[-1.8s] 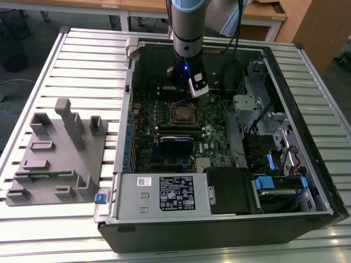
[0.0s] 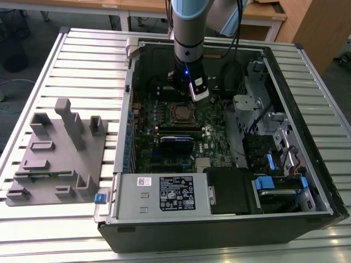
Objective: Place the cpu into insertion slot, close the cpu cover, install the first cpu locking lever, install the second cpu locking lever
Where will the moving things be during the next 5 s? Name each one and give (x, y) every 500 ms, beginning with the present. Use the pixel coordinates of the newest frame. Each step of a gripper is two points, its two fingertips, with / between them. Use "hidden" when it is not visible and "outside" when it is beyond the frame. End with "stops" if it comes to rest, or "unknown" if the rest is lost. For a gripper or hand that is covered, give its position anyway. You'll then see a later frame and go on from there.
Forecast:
black robot gripper: (185, 102)/(188, 102) (185, 102)/(188, 102) (185, 102)/(188, 102) (185, 102)/(188, 102) (185, 102)/(188, 102) (185, 102)/(188, 102) (185, 100)/(188, 100) (185, 97)/(188, 97) (186, 94)/(188, 94) (186, 90)/(189, 90) (186, 88)/(189, 88)

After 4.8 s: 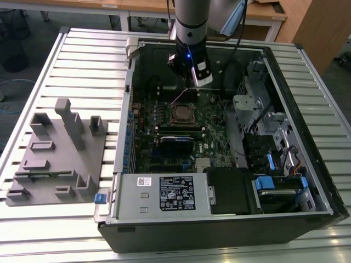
black robot gripper: (186, 88)/(189, 88) (186, 88)/(189, 88) (186, 89)/(189, 89) (186, 91)/(189, 91) (186, 93)/(189, 93) (186, 94)/(189, 94) (186, 95)/(189, 95) (186, 97)/(188, 97) stops

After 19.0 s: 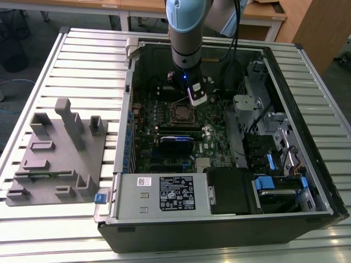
black robot gripper: (183, 104)/(186, 104) (184, 101)/(186, 101) (184, 99)/(187, 99) (184, 96)/(187, 96) (184, 96)/(187, 96) (184, 96)/(187, 96) (184, 94)/(187, 94) (184, 93)/(187, 93) (185, 91)/(187, 91) stops

